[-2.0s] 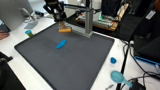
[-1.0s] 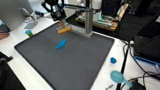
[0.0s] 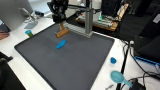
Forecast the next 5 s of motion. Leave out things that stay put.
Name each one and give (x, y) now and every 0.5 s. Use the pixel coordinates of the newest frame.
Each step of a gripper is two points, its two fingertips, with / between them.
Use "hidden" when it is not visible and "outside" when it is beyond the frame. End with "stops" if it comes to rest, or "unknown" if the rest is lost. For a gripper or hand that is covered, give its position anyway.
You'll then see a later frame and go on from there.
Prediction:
wooden roller with black mount: (61, 26) (58, 28) (57, 30) (59, 34) (58, 35) (57, 35) (58, 36) (57, 35) (56, 35) (57, 36) (57, 36)
gripper: (58, 19)/(63, 17) (56, 19)/(60, 17) (53, 23)/(56, 20) (56, 28)/(58, 25) (54, 30)/(58, 27) (52, 29)/(55, 26) (54, 32)/(57, 29) (52, 31)/(56, 28) (51, 29)/(55, 27) (53, 31)/(56, 28) (53, 32)/(56, 29)

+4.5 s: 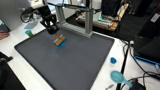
wooden roller with black mount: (57, 36) (57, 36) (57, 36) (57, 36) (58, 37) (59, 37) (61, 38) (63, 38) (65, 37) (63, 36) (61, 36)
gripper: (52, 31)/(56, 28) (53, 32)/(56, 29) (53, 32)/(56, 29) (53, 32)/(57, 29) (54, 32)/(57, 29) (54, 32)/(58, 29) (55, 33)/(58, 30) (58, 34)/(61, 31) (62, 33)/(65, 29) (59, 29)/(62, 26) (57, 31)/(61, 28)

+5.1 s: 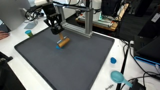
wooden roller with black mount: (61, 37) (59, 36) (59, 36) (58, 36) (57, 35) (56, 33) (56, 22) (58, 13) (60, 14) (63, 16) (69, 15)
gripper: (56, 31)/(60, 28) (55, 31)/(59, 29) (54, 32)/(58, 30) (53, 32)/(58, 29) (53, 31)/(57, 29) (52, 30)/(56, 28) (49, 15)/(55, 13) (53, 4)/(60, 3) (55, 7)/(61, 6) (57, 9)/(62, 8) (66, 7)/(70, 7)

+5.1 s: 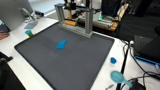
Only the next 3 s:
wooden roller with black mount: (70, 15) (74, 15) (75, 13) (76, 13) (78, 14) (80, 13) (80, 13)
gripper: (67, 7)/(71, 7) (71, 6)/(75, 7) (72, 4)/(76, 5) (73, 4)/(78, 5) (75, 5)/(80, 6) (77, 4)/(81, 5) (75, 1)/(82, 3)

